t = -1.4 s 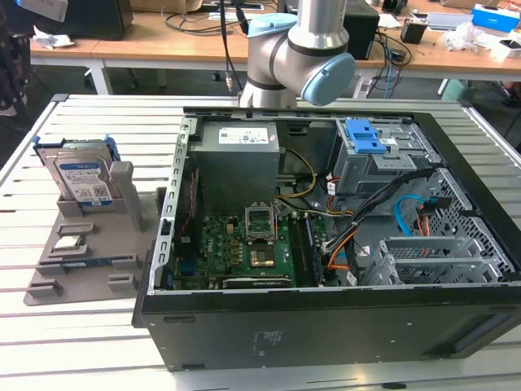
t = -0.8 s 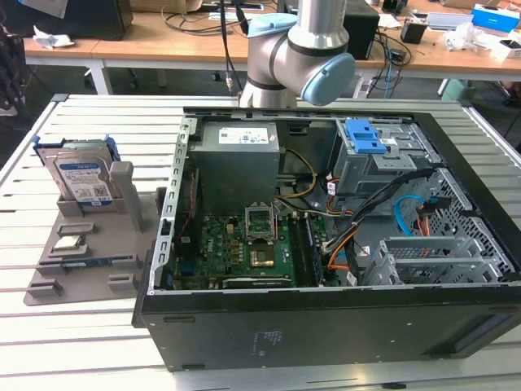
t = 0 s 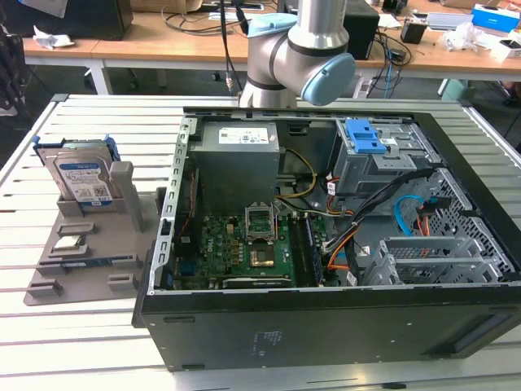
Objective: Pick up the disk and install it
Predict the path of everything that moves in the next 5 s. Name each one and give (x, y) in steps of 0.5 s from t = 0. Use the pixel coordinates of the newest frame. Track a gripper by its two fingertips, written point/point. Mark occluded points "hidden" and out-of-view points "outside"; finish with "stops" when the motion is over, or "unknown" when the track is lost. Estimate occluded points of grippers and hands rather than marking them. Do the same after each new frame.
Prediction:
black two-finger gripper: (7, 125)/(17, 110) (10, 128)/(19, 113) (12, 132)/(22, 116) (15, 133)/(25, 118) (20, 128)/(30, 113) (25, 124)/(34, 109) (29, 120)/(38, 105) (31, 119)/(40, 104) (33, 119)/(42, 104) stops

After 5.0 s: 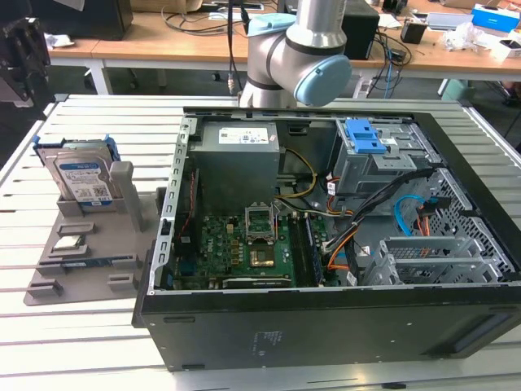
black two-finger gripper: (36, 120)/(45, 105) (38, 126)/(47, 112) (41, 133)/(50, 118) (44, 140)/(52, 125) (46, 147)/(55, 131) (53, 153)/(61, 138) (60, 160)/(67, 145) (64, 164)/(70, 150) (66, 167)/(71, 154) (68, 169)/(72, 158) (70, 172)/(73, 162)

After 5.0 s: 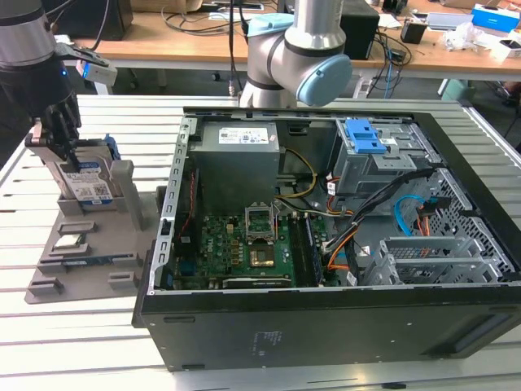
hard disk in blue caddy: (84, 174) (84, 174) (84, 174) (84, 173) (83, 172) (81, 167) (80, 163) (78, 158) (76, 153) (74, 147) (72, 141)
black two-finger gripper: (70, 172)/(73, 162) (70, 172)/(73, 162) (70, 172)/(73, 162) (69, 171)/(73, 161) (68, 169)/(72, 160) (66, 164)/(70, 155) (65, 159)/(68, 150) (63, 154)/(66, 145) (60, 148)/(64, 139) (58, 142)/(61, 133) (55, 136)/(59, 127)

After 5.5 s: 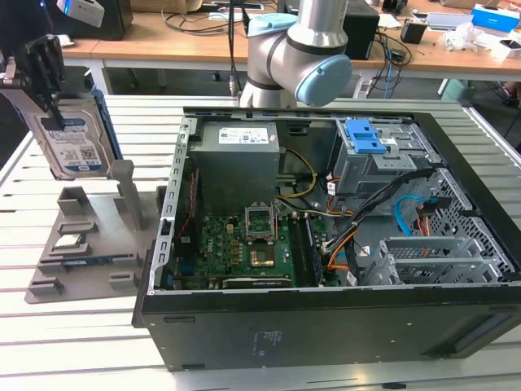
hard disk in blue caddy: (70, 136) (68, 130) (66, 123) (64, 116) (62, 110) (60, 103) (58, 96) (55, 89) (52, 78) (49, 67) (46, 55)
black two-finger gripper: (53, 129)/(57, 121) (50, 123)/(54, 114) (48, 117)/(52, 108) (46, 110)/(50, 101) (43, 102)/(48, 94) (41, 95)/(46, 87) (39, 87)/(43, 79) (35, 80)/(40, 72) (30, 68)/(36, 60) (26, 56)/(31, 48) (20, 42)/(26, 35)

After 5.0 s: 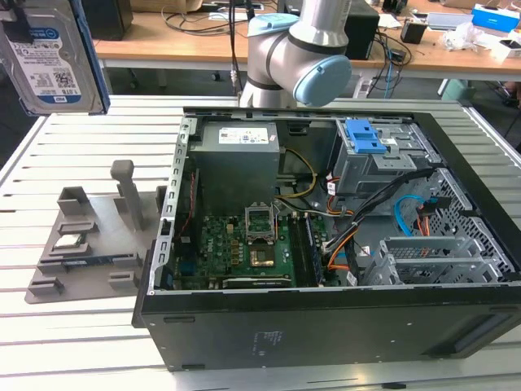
hard disk in blue caddy: (46, 55) (42, 43) (38, 32) (36, 23) (33, 12) (32, 7) (33, 6) (49, 6) (64, 6) (75, 6) (82, 6)
black two-finger gripper: (20, 42)/(26, 35) (15, 28)/(21, 22) (11, 16)/(17, 10) (7, 5)/(14, 0) outside outside outside outside outside outside outside

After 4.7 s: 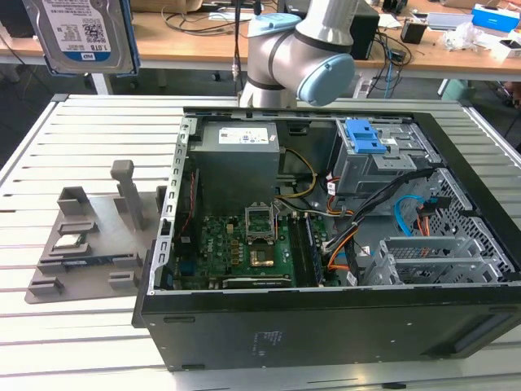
hard disk in blue caddy: (78, 6) (84, 6) (90, 6) (101, 6) (115, 6) (129, 6) (149, 6) (167, 6) (186, 7) (197, 10) (208, 13)

